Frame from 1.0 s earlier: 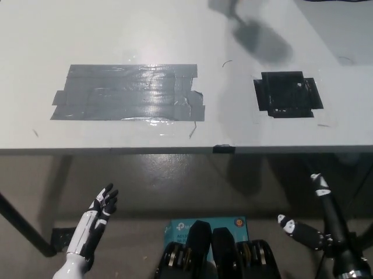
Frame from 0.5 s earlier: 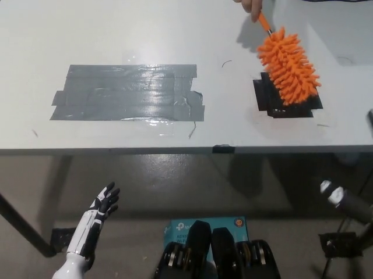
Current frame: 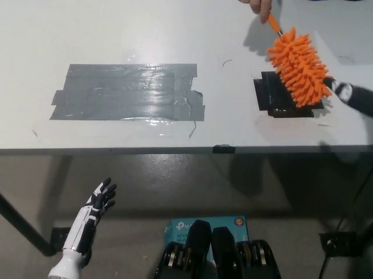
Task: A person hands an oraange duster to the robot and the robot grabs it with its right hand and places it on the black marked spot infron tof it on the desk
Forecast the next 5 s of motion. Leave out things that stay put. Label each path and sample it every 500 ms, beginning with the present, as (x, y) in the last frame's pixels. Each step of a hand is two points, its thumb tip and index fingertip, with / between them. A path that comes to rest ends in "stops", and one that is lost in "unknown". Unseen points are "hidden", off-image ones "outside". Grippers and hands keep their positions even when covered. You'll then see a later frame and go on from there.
orange duster: (297, 63) (305, 57) (305, 58) (307, 71) (307, 55) (329, 13) (323, 17) (284, 70) (283, 95) (285, 95) (286, 96)
left white robot hand: (114, 194)/(109, 179) (112, 194)/(108, 179) (111, 191)/(107, 176) (111, 187)/(106, 172) (111, 187)/(106, 172) (110, 187)/(105, 173) (104, 185)/(99, 171) (104, 181)/(100, 167) (104, 182)/(100, 167) (104, 185)/(100, 171) (105, 187)/(101, 173)
human hand: (270, 11)/(263, 22) (274, 5)/(269, 17) (275, 5)/(269, 16) (276, 21)/(271, 33) (270, 0)/(259, 6) outside outside outside outside outside outside

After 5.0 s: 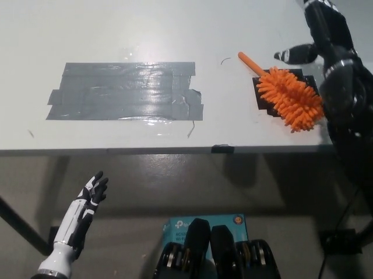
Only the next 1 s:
left white robot hand: (105, 187)/(101, 173) (108, 183)/(104, 169) (110, 180)/(105, 166)

